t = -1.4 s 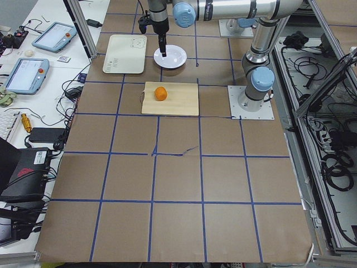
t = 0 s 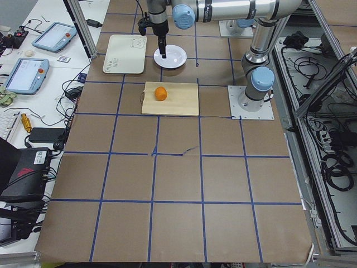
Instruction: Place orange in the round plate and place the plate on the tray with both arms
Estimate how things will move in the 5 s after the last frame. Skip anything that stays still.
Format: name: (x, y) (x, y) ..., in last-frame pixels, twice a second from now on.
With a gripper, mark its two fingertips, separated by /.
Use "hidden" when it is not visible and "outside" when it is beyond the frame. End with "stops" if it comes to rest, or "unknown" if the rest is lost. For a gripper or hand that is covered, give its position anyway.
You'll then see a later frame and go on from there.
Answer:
orange: (161, 94) (161, 94) (161, 94) (161, 94) (161, 94) (161, 94) (161, 94) (159, 91) (157, 86) (155, 81) (158, 71)
right gripper: (164, 59)/(163, 55) (164, 59)/(163, 55) (164, 59)/(163, 55) (163, 59)/(163, 55) (161, 69)/(161, 64) (159, 79)/(160, 75) (161, 89)/(162, 85) (161, 92)/(162, 87) (159, 88)/(159, 82) (157, 84)/(157, 78) (160, 74)/(160, 68)

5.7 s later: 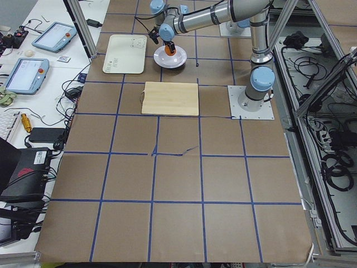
orange: (170, 50) (170, 51) (170, 52) (169, 55) (169, 56) (169, 56) (169, 56) (168, 56) (165, 56) (154, 55) (138, 54)
white round plate: (170, 56) (170, 56) (170, 56) (170, 56) (170, 56) (170, 56) (170, 56) (169, 56) (165, 54) (155, 52) (140, 51)
right gripper: (172, 52)/(172, 47) (163, 53)/(163, 48) (155, 56)/(156, 51) (153, 63)/(154, 58) (153, 66)/(154, 61) (158, 63)/(158, 59) (162, 60)/(163, 56) (166, 58)/(166, 54) stops
left gripper: outside outside outside outside outside outside outside (170, 50)/(170, 46) (168, 47)/(168, 44) (158, 46)/(158, 43) (143, 45)/(143, 42)

